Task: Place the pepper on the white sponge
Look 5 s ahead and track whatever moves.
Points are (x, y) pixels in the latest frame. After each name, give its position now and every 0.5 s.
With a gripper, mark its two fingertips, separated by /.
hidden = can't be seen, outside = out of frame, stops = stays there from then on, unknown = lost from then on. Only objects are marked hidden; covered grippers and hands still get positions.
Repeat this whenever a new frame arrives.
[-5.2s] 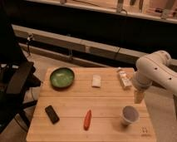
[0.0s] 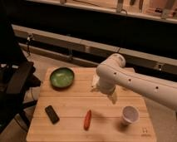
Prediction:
robot's right gripper: (113, 102)/(93, 92) (110, 104)/(90, 95) (108, 105)/(88, 97) (107, 106)/(87, 99) (106, 107)/(86, 101) (105, 109)/(85, 102) (104, 110)/(85, 104) (103, 112)/(84, 106) (103, 112)/(83, 108) (102, 113)/(82, 109) (101, 114)/(82, 110)

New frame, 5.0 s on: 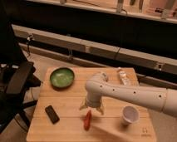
robot's right gripper: (101, 114)/(82, 110) (101, 115)/(81, 111) (100, 116)/(81, 112) (99, 117)/(80, 113) stops

